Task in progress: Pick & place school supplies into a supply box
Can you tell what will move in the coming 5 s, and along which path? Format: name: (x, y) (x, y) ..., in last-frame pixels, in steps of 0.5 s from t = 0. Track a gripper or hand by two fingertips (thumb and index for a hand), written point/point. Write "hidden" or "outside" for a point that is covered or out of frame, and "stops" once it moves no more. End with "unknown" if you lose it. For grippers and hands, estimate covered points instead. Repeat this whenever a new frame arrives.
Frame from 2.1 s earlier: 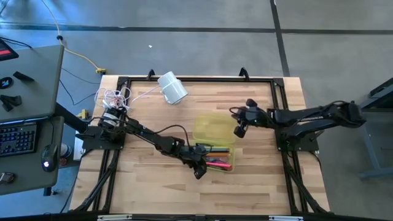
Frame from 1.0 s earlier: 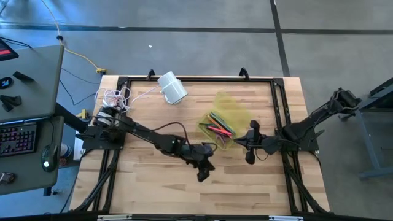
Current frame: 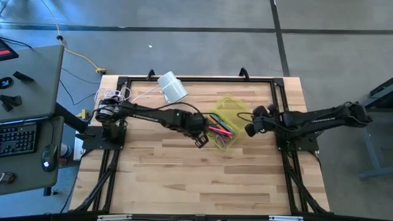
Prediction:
robot's left gripper: (198, 132)/(199, 133) (200, 132)/(200, 133) (200, 132)/(200, 133) (200, 132)/(201, 133) (200, 132)/(201, 133) (200, 141)/(200, 143) (206, 151)/(207, 152) (204, 143)/(205, 144) (205, 143)/(206, 144) (207, 143)/(208, 144) (210, 141)/(210, 142)
robot's right gripper: (251, 117)/(251, 117) (250, 112)/(253, 110) (246, 110)/(248, 108) (244, 107)/(246, 105) (245, 105)/(247, 104) (244, 106)/(246, 105) (245, 105)/(245, 105) (244, 104)/(244, 104) (240, 106)/(241, 106) (232, 113)/(233, 112) (227, 128)/(229, 124)

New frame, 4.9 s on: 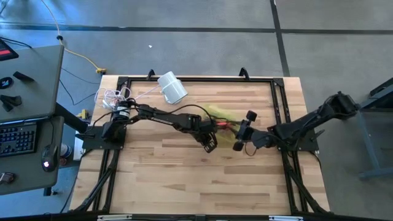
translucent yellow-green supply box: (220, 123) (224, 118) (227, 114) (226, 115) stops
robot's left gripper: (209, 141)/(210, 142) (210, 140)/(210, 141) (208, 125)/(209, 126) (203, 96)/(203, 97) (209, 91)/(209, 91) (209, 91)/(209, 91) (204, 94)/(204, 94) (207, 94)/(208, 94) stops
robot's right gripper: (227, 126)/(229, 122) (228, 132)/(230, 127) (243, 112)/(244, 112) (254, 110)/(254, 110) (255, 107)/(255, 107) (251, 110)/(251, 110) (250, 109)/(250, 109) (245, 105)/(245, 105) (245, 103)/(245, 103) (245, 101)/(248, 101) (242, 106)/(244, 105)

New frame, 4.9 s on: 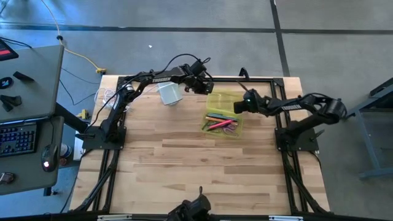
translucent yellow-green supply box: (223, 114) (224, 117) (228, 121) (226, 124) (226, 125) (225, 127) (225, 128) (227, 131) (228, 135) (228, 138) (228, 139)
pink marker: (220, 125) (224, 130) (229, 136) (227, 140) (227, 143) stops
robot's left gripper: (208, 94)/(208, 94) (208, 94)/(209, 94) (210, 82)/(210, 82) (210, 83)/(210, 83) (210, 100)/(210, 100) (214, 106)/(214, 106) (215, 106)/(216, 106) (218, 115)/(218, 115) (221, 137)/(222, 137) (223, 143)/(223, 144) (223, 147)/(223, 148)
robot's right gripper: (241, 105)/(244, 104) (239, 103)/(240, 103) (242, 104)/(242, 104) (242, 104)/(242, 104) (242, 105)/(242, 105) (241, 106)/(242, 106) (237, 109)/(241, 107) (235, 118)/(239, 115) (238, 128)/(241, 124) (233, 143)/(235, 139) (233, 149)/(235, 145)

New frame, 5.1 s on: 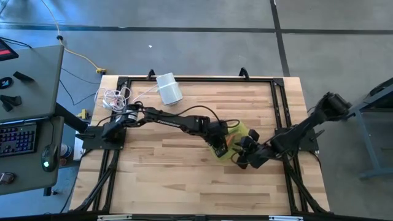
robot's left gripper: (223, 147)/(224, 148) (230, 145)/(230, 145) (228, 145)/(228, 145) (226, 146)/(226, 147) (222, 143)/(222, 144) (220, 142)/(221, 142) (220, 141)/(220, 142) (208, 130)/(208, 131) (161, 122)/(162, 123) (153, 131)/(153, 132) (156, 135)/(156, 136)
robot's right gripper: (233, 150)/(235, 146) (239, 146)/(241, 142) (240, 146)/(242, 142) (236, 151)/(238, 147) (239, 162)/(240, 158) (237, 161)/(237, 161) (234, 155)/(234, 155) (238, 157)/(238, 156) (253, 136)/(253, 136) (252, 139)/(252, 139) (253, 135)/(253, 135)

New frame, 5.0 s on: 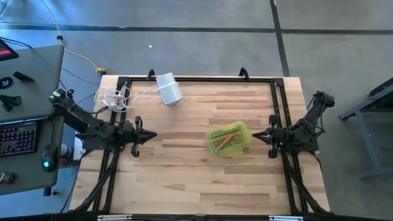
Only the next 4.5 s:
gloved human hand: outside outside outside outside outside outside outside (21, 175)/(34, 161) (30, 165)/(41, 154) (38, 156)/(48, 147)
robot's left gripper: (156, 135)/(156, 136) (158, 139)/(158, 140) (158, 141)/(158, 141) (158, 143)/(158, 144) (151, 162)/(150, 163) stops

